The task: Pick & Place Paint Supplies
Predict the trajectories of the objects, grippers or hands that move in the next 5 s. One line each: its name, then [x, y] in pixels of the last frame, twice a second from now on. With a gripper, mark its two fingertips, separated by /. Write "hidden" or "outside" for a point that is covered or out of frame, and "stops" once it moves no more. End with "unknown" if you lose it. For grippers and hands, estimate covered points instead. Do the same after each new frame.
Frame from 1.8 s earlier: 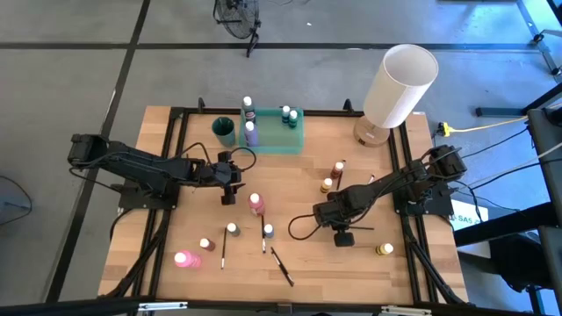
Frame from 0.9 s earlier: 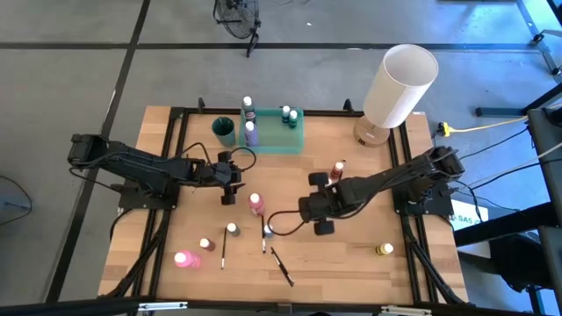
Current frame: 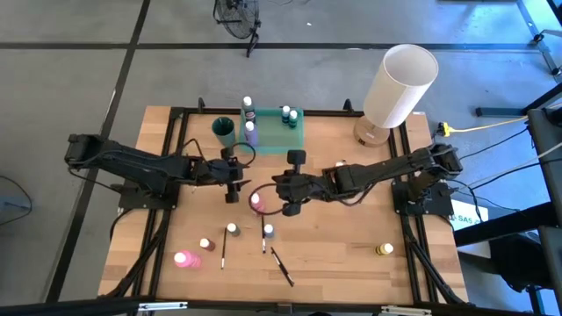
black paintbrush: hidden [260, 189] [251, 195] [249, 195] [249, 194] [249, 194] [249, 192] [249, 190] [238, 170] [225, 146] [224, 137]
robot's left gripper: [250, 168]/[251, 180] [240, 165]/[240, 179] [249, 181]/[246, 196] [258, 182]/[256, 197] [259, 184]/[258, 198] [257, 183]/[256, 198] [256, 185]/[256, 193] [256, 188]/[256, 189] [252, 175]/[252, 176] [225, 136]/[226, 137] [222, 123]/[222, 123]
robot's right gripper: [273, 177]/[273, 177] [259, 180]/[259, 180] [249, 197]/[249, 197] [246, 192]/[246, 192] [246, 193]/[246, 193] [246, 193]/[246, 193] [246, 193]/[246, 193] [246, 190]/[246, 190] [259, 170]/[259, 170] [295, 159]/[295, 159] [297, 157]/[297, 157]

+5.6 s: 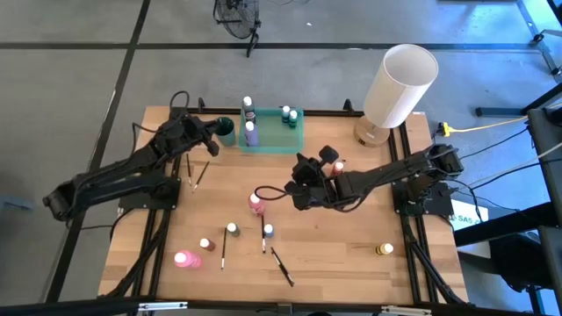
robot's left gripper: [220, 121]/[220, 122] [221, 121]/[223, 123] [221, 121]/[225, 125] [222, 137]/[225, 144] [198, 175]/[202, 180] [197, 183]/[201, 188] [209, 194]/[211, 200] [231, 189]/[229, 198] [244, 189]/[241, 199] [245, 181]/[243, 192] [252, 198]/[247, 211]

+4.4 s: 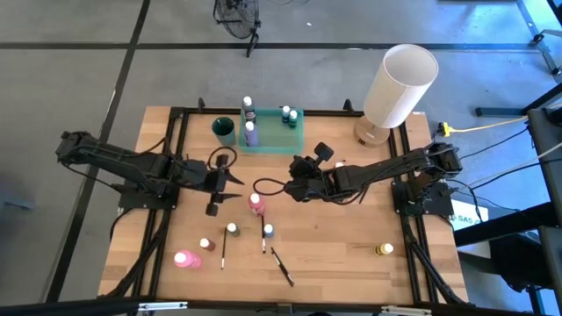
pink paint bottle with white cap: [256, 205] [257, 204] [258, 204] [258, 204] [258, 204] [258, 203] [258, 203] [262, 161] [269, 107] [269, 97] [268, 103]
robot's left gripper: [245, 184]/[243, 195] [248, 199]/[242, 212] [254, 187]/[252, 200] [255, 189]/[253, 203] [261, 190]/[260, 204] [261, 192]/[260, 203] [261, 193]/[260, 200] [264, 150]/[265, 157] [269, 93]/[271, 99] [268, 83]/[271, 87] [266, 90]/[269, 94]
robot's right gripper: [295, 156]/[295, 156] [295, 156]/[295, 156] [295, 157]/[295, 157] [295, 157]/[295, 157] [295, 157]/[295, 157] [295, 157]/[295, 157] [295, 157]/[295, 157] [304, 155]/[304, 155] stops

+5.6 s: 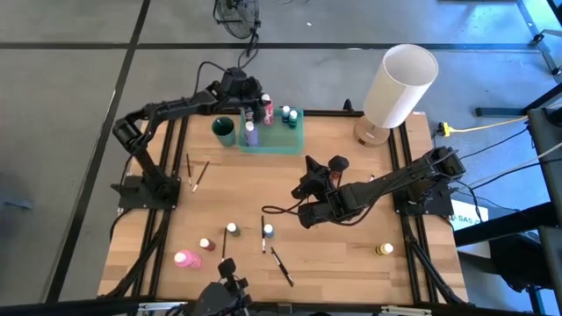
robot's left gripper: [268, 97]/[270, 101] [270, 102]/[273, 107] [269, 105]/[271, 110] stops

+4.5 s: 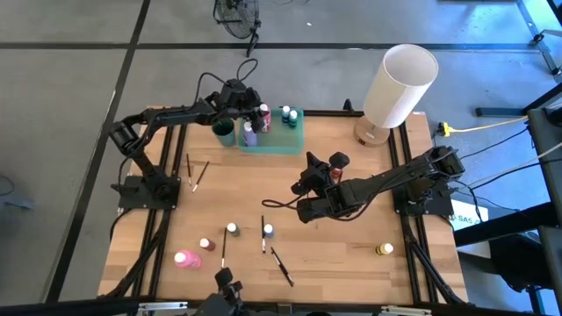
robot's left gripper: [265, 105]/[269, 113] [263, 101]/[268, 110] [253, 104]/[257, 114] [223, 161]/[223, 171] [200, 200]/[197, 209] [192, 219]/[190, 225] [189, 214]/[189, 222] [188, 181]/[194, 187] [191, 177]/[199, 184] [191, 186]/[198, 192] [193, 191]/[200, 197]

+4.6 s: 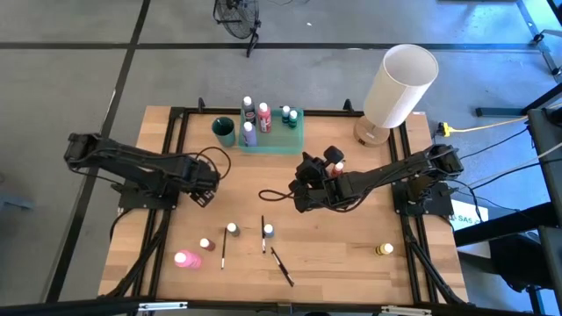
robot's left gripper: [190, 186]/[197, 193] [194, 191]/[201, 197] [193, 190]/[201, 196] [190, 190]/[197, 196] [191, 191]/[197, 196] [194, 193]/[195, 193] [196, 188]/[196, 188] [185, 186]/[185, 186] [208, 163]/[208, 163] [207, 97]/[207, 97] [193, 73]/[193, 73]

